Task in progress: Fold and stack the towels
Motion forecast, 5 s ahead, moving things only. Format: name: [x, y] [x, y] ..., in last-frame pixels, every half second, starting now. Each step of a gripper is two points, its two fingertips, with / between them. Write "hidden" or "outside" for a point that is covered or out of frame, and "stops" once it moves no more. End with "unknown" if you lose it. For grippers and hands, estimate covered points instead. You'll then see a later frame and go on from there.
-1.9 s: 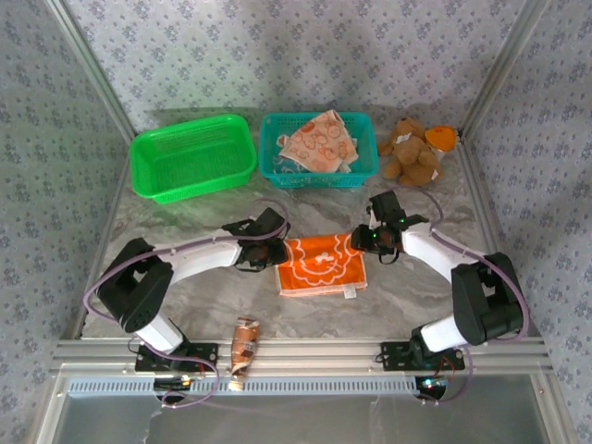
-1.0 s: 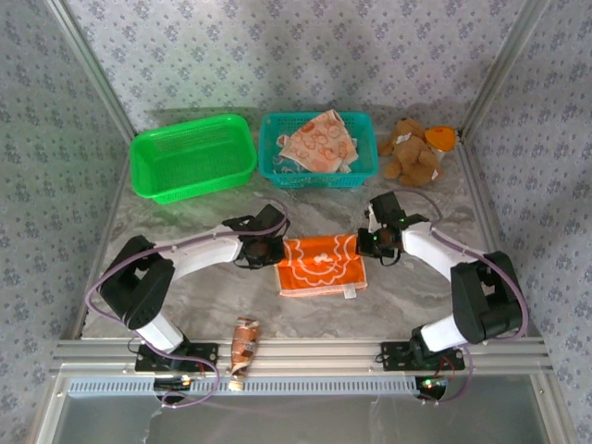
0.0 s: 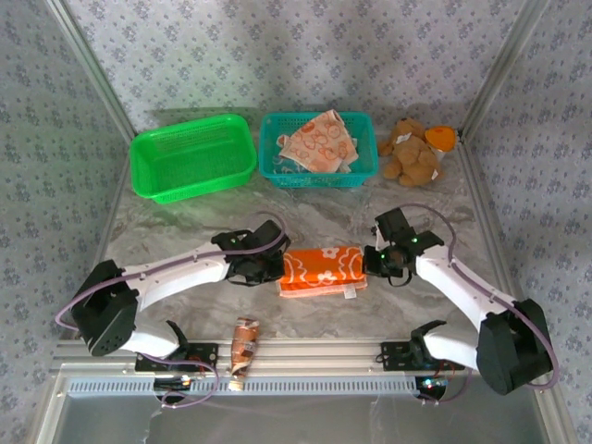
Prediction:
orange flower-pattern towel: [322, 272] [321, 273] [321, 274] [321, 274] [320, 274] [318, 274] [310, 274] [262, 243] [224, 194] [209, 153] [210, 145]
robot's left gripper: [276, 274]/[276, 274] [275, 285]/[275, 285] [268, 290]/[281, 287] [267, 276]/[284, 271] [273, 280]/[289, 275] [278, 280]/[291, 277] [276, 278]/[276, 278] [244, 233]/[244, 233] [210, 171]/[210, 171] [188, 122]/[189, 122] [202, 127]/[203, 126]
robot's right gripper: [365, 269]/[365, 269] [367, 279]/[367, 279] [365, 284]/[371, 285] [364, 275]/[374, 276] [363, 275]/[373, 276] [362, 273]/[375, 275] [355, 267]/[385, 270] [349, 237]/[381, 241] [346, 227]/[379, 231] [348, 228]/[380, 233] [351, 232]/[384, 237]

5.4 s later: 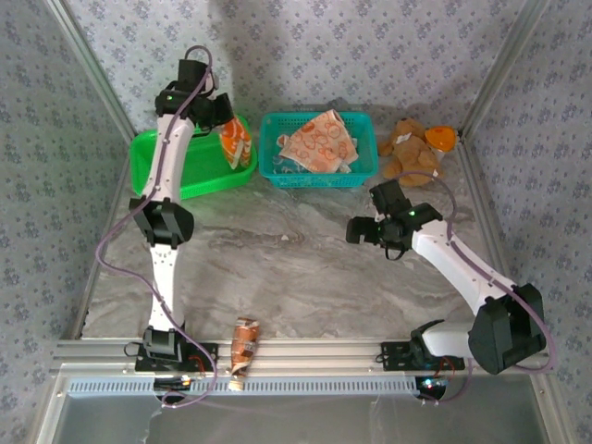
orange flower-pattern towel: [235, 142] [240, 142] [229, 142] [239, 141] [232, 142] [219, 148] [202, 160] [191, 166] [191, 166] [194, 166] [199, 164]
robot's left gripper: [228, 116]/[228, 116] [232, 118]/[233, 117] [215, 118]/[216, 118] [233, 119]/[233, 119] [231, 118]/[232, 117] [198, 139]/[199, 139] [178, 152]/[182, 150] [153, 163]/[179, 151] [169, 156]/[180, 151] [188, 175]/[197, 171] [203, 172]/[211, 169]
robot's right gripper: [354, 236]/[387, 240] [356, 240]/[389, 245] [351, 237]/[384, 241] [348, 237]/[381, 241] [348, 237]/[382, 241] [346, 239]/[379, 242] [343, 238]/[376, 241] [342, 238]/[375, 241] [338, 231]/[371, 233] [339, 232]/[372, 235] [341, 236]/[374, 239]

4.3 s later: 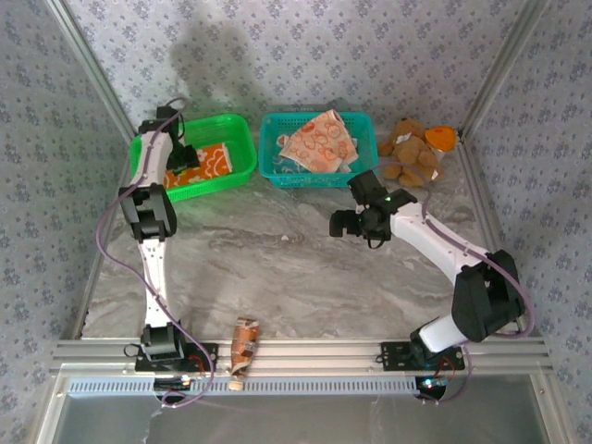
orange flower-pattern towel: [191, 166] [197, 165] [202, 163] stops
peach rabbit-pattern towel: [319, 143] [319, 143] [319, 143] [319, 143] [319, 143] [316, 142] [317, 138] [327, 140] [345, 172] [341, 242] [314, 260]
robot's left gripper: [185, 172]/[194, 169] [195, 173]/[203, 170] [200, 170]/[215, 164] [187, 147]/[215, 135] [199, 188]/[228, 174] [192, 202]/[221, 186] [191, 208]/[220, 191] [194, 204]/[222, 188] [202, 198]/[229, 183] [209, 200]/[237, 186] [209, 216]/[237, 203]
robot's right gripper: [337, 230]/[370, 233] [341, 236]/[374, 239] [340, 235]/[373, 238] [323, 171]/[355, 175] [328, 148]/[348, 152] [330, 157]/[330, 157] [332, 115]/[333, 116] [345, 86]/[345, 86] [372, 108]/[373, 108] [333, 170]/[333, 170] [291, 206]/[291, 206]

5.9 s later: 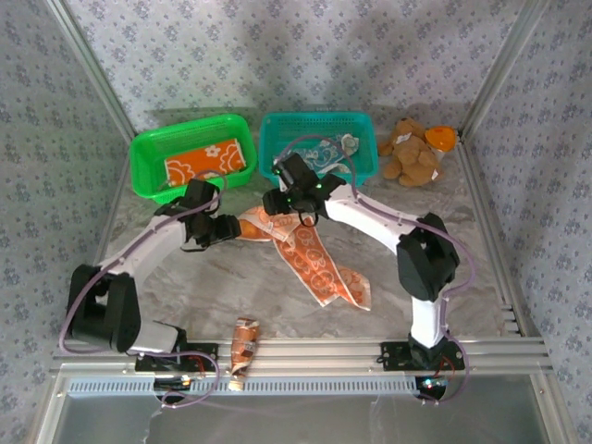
peach rabbit-pattern towel: [305, 254] [305, 254] [305, 254] [305, 254] [305, 254] [305, 254] [305, 254] [305, 254] [304, 240] [303, 225] [303, 212]
robot's left gripper: [220, 238]/[236, 232] [226, 239]/[235, 234] [225, 241]/[233, 235] [225, 240]/[233, 234] [230, 237]/[238, 231] [234, 232]/[234, 232] [233, 231]/[233, 231] [233, 231]/[233, 231] [232, 229]/[232, 229] [229, 206]/[229, 206] [242, 142]/[242, 142]
robot's right gripper: [269, 204]/[285, 201] [281, 212]/[297, 209] [283, 214]/[299, 210] [284, 215]/[300, 212] [284, 215]/[300, 212] [283, 217]/[298, 214] [277, 241]/[287, 235] [277, 243]/[287, 237] [284, 233]/[285, 233] [303, 200]/[303, 200] [342, 143]/[342, 143]

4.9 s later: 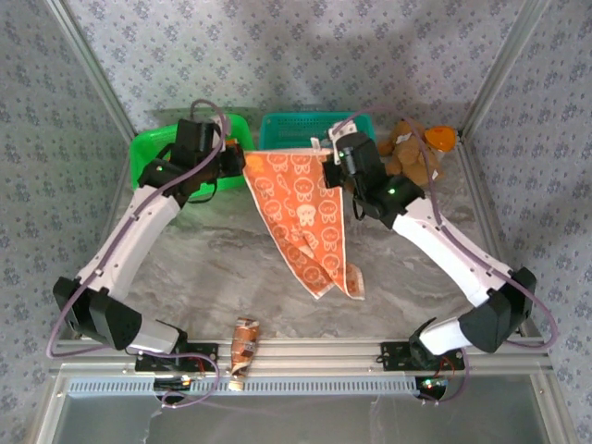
peach rabbit-pattern towel: [302, 214] [304, 203] [306, 192] [304, 214] [310, 233] [314, 234] [312, 239] [313, 248] [313, 248] [312, 253] [312, 257]
robot's left gripper: [240, 157]/[240, 157] [247, 121]/[247, 121] [243, 130]/[243, 130] [233, 166]/[233, 166] [247, 171]/[247, 171] [261, 160]/[261, 160] [266, 185]/[266, 185] [264, 206]/[264, 206] [264, 202]/[264, 202] [264, 234]/[264, 234] [265, 248]/[265, 248]
robot's right gripper: [335, 156]/[335, 155] [360, 113]/[360, 113] [369, 118]/[370, 118] [370, 159]/[370, 159] [366, 169]/[366, 169] [357, 163]/[358, 163] [352, 185]/[353, 184] [353, 210]/[353, 210] [350, 216]/[350, 216] [352, 241]/[352, 241] [353, 256]/[353, 256]

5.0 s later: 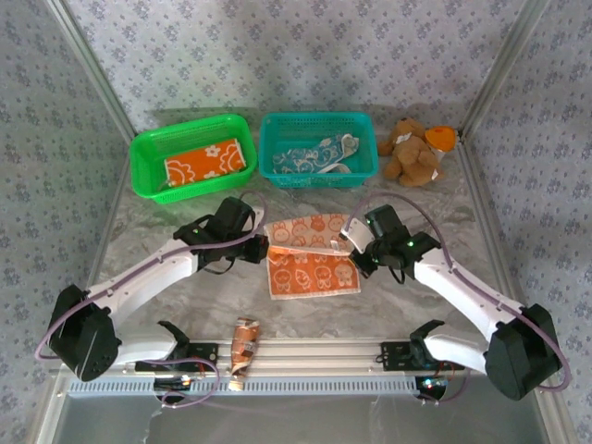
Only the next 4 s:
robot's left gripper: [265, 248]/[265, 248] [267, 256]/[267, 256] [264, 264]/[277, 267] [263, 271]/[272, 270] [258, 248]/[266, 246] [265, 237]/[270, 235] stops
robot's right gripper: [353, 256]/[353, 256] [356, 267]/[356, 267] [357, 274]/[367, 261] [347, 251]/[359, 247] [341, 265]/[344, 265] [342, 275]/[345, 275] stops

